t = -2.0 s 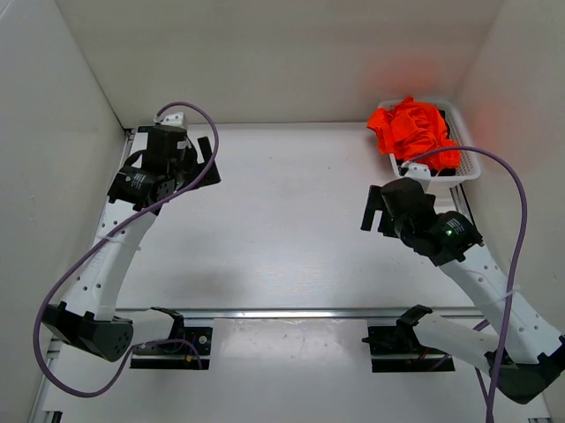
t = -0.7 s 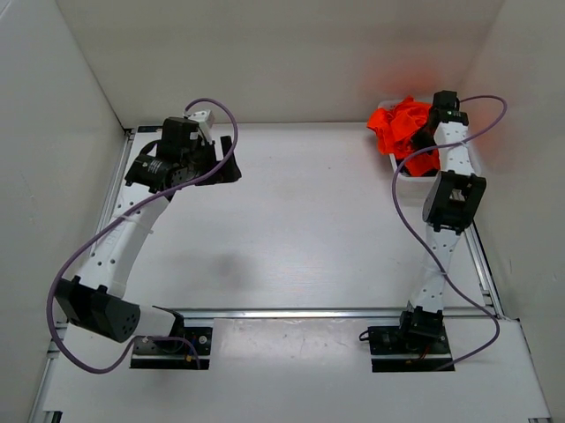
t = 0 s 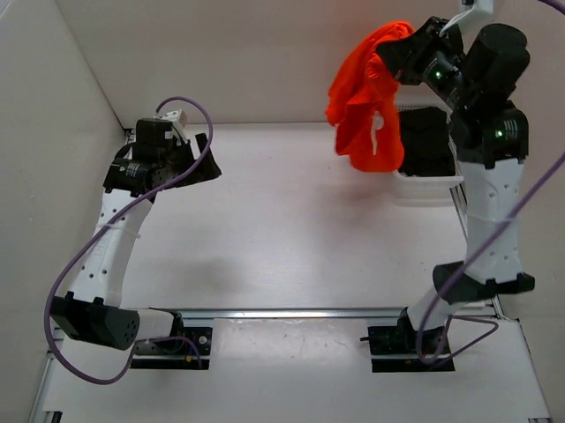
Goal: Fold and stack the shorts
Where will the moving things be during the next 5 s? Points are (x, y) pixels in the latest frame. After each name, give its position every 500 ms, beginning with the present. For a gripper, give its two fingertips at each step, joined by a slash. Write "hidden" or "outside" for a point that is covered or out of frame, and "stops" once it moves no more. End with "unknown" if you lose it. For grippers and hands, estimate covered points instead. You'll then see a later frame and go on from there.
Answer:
orange shorts: (366, 101) (277, 241) (277, 241) (277, 241) (279, 225) (285, 208) (287, 221) (303, 183) (295, 168) (290, 219) (290, 219)
robot's left gripper: (191, 178)/(220, 171) (185, 186)/(213, 176) (226, 251)/(247, 246) (247, 261)/(249, 261) (250, 229)/(250, 229) (252, 226)/(252, 226) (254, 241)/(254, 241) (228, 133)/(228, 133) (192, 180)/(198, 177) (193, 246)/(212, 232) (198, 260)/(218, 245)
robot's right gripper: (380, 46)/(380, 46) (332, 165)/(348, 168) (331, 234)/(347, 238) (323, 227)/(342, 231) (329, 219)/(329, 219) (336, 174)/(336, 174) (350, 210)/(350, 210) (372, 121)/(372, 121) (371, 196)/(376, 196) (352, 239)/(376, 249) (333, 269)/(343, 288)

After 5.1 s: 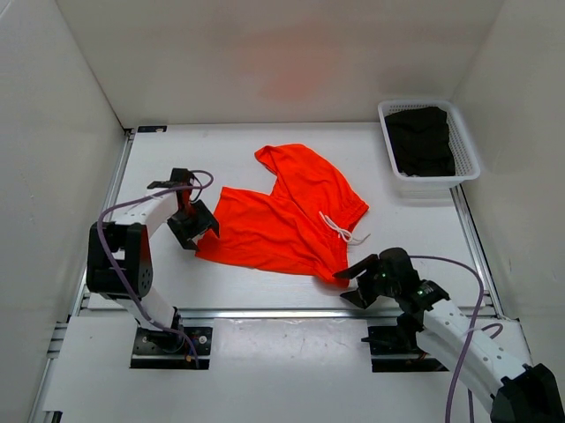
orange shorts: (290, 219) (290, 219) (290, 219) (287, 212) (289, 169) (295, 204) (291, 229) (291, 229) (290, 231) (284, 242) (284, 256)
robot's left gripper: (199, 249)/(217, 236) (203, 245)/(213, 238) (207, 240)/(207, 240) (202, 219)/(202, 219) (189, 124)/(189, 124) (188, 249)/(204, 237) (218, 179)/(224, 176) (265, 188)/(282, 186) (263, 204)/(275, 202) (246, 238)/(260, 236) (251, 193)/(267, 188)
robot's right gripper: (334, 275)/(341, 293) (334, 277)/(337, 286) (338, 280)/(339, 282) (348, 265)/(348, 265) (379, 143)/(379, 143) (372, 254)/(388, 268) (371, 217)/(372, 217) (360, 199)/(376, 205) (339, 217)/(345, 218) (330, 245)/(338, 246) (342, 211)/(365, 215)

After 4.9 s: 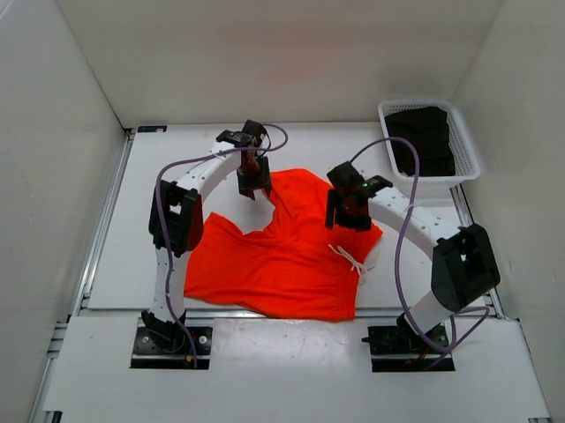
orange shorts: (284, 256) (284, 256) (284, 256) (283, 255) (281, 254) (281, 254) (281, 248) (280, 228) (277, 200) (276, 207) (275, 207)
robot's left gripper: (254, 199)/(268, 197) (254, 192)/(265, 187) (265, 190)/(265, 190) (223, 142)/(223, 142) (228, 156)/(234, 153) (253, 170)/(273, 167) (264, 171)/(264, 171) (229, 134)/(229, 134) (216, 112)/(216, 112) (207, 159)/(217, 151) (218, 133)/(225, 128)
robot's right gripper: (333, 228)/(355, 230) (366, 208)/(390, 215) (367, 228)/(367, 228) (369, 222)/(369, 222) (364, 213)/(376, 216) (361, 216)/(380, 220) (369, 224)/(369, 224) (367, 183)/(367, 183) (357, 154)/(357, 154) (356, 167)/(356, 167) (357, 173)/(357, 173)

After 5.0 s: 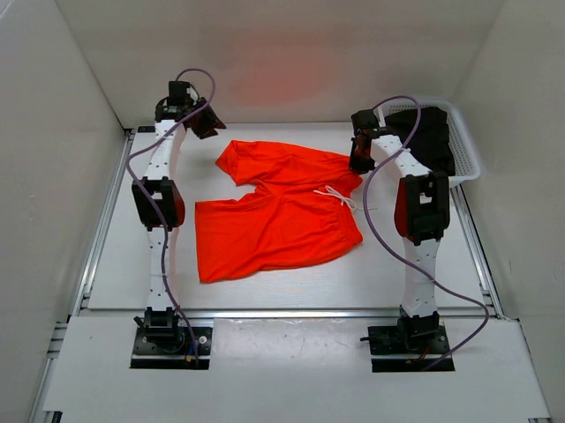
orange shorts: (275, 207) (275, 207) (275, 207) (275, 207) (274, 203) (272, 198) (271, 199) (270, 199) (270, 199) (270, 199) (271, 194)
robot's left gripper: (218, 133)/(225, 128) (238, 156)/(249, 148) (235, 157)/(242, 153) (247, 157)/(247, 157) (232, 128)/(232, 128) (227, 119)/(227, 119) (224, 123)/(228, 119) (188, 152)/(200, 141) (181, 272)/(197, 258) (184, 267)/(200, 251) (194, 250)/(194, 250)
robot's right gripper: (357, 173)/(357, 173) (356, 174)/(356, 174) (356, 174)/(356, 174) (356, 175)/(356, 175) (359, 173)/(359, 173) (359, 171)/(359, 171) (354, 159)/(357, 159) (353, 172)/(374, 179) (346, 238)/(362, 250) (337, 234)/(347, 244) (342, 230)/(342, 230)

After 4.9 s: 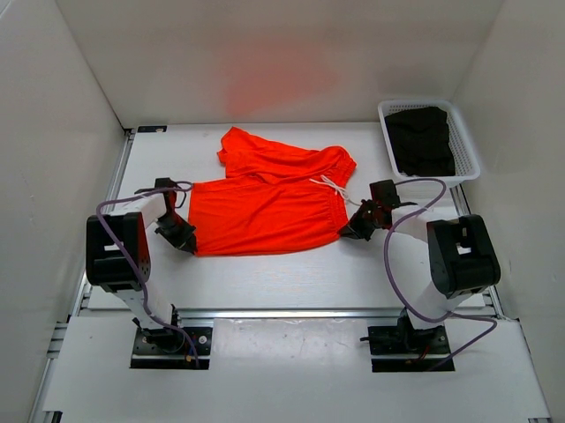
orange shorts: (270, 197) (273, 181) (275, 200) (259, 236) (281, 226) (282, 222) (282, 222) (282, 222) (280, 213) (279, 208) (279, 208)
robot's left gripper: (194, 251)/(194, 251) (179, 190)/(179, 190) (138, 159)/(138, 159) (110, 146)/(110, 146) (184, 139)/(199, 127) (187, 158)/(206, 145) (203, 262)/(224, 251) (222, 259)/(222, 259) (198, 231)/(198, 231) (186, 208)/(208, 195) (208, 272)/(229, 261)
robot's right gripper: (340, 233)/(340, 233) (356, 195)/(356, 195) (389, 187)/(389, 187) (388, 198)/(388, 198) (336, 166)/(349, 170) (349, 174)/(364, 179) (358, 237)/(375, 247) (360, 239)/(360, 239) (362, 234)/(362, 234) stops

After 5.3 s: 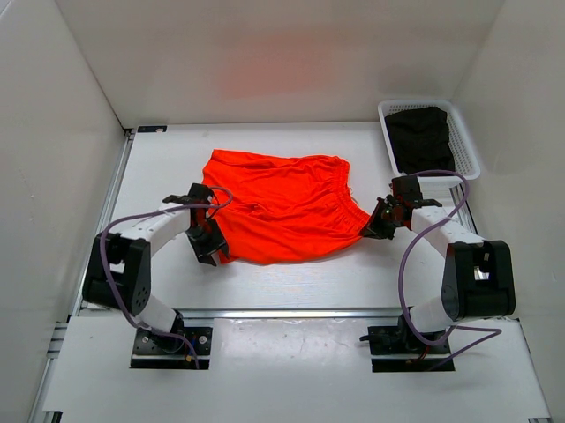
orange shorts: (279, 208) (279, 208) (281, 212) (282, 222) (281, 232) (281, 231) (282, 225) (280, 211) (276, 195) (272, 187) (272, 189)
robot's left gripper: (216, 264)/(228, 258) (222, 260)/(222, 260) (213, 260)/(213, 260) (215, 289)/(215, 289) (217, 286)/(217, 286) (217, 285)/(217, 285) (216, 277)/(216, 277) (213, 229)/(213, 229) (196, 174)/(196, 174) (192, 163)/(208, 149) (195, 203)/(217, 190)
robot's right gripper: (361, 233)/(361, 233) (362, 234)/(362, 234) (364, 237)/(364, 237) (369, 246)/(370, 246) (369, 244)/(374, 248) (361, 260)/(367, 264) (376, 252)/(376, 252) (382, 229)/(382, 229) (373, 188)/(373, 188) (345, 148)/(359, 158) (345, 182)/(363, 193)

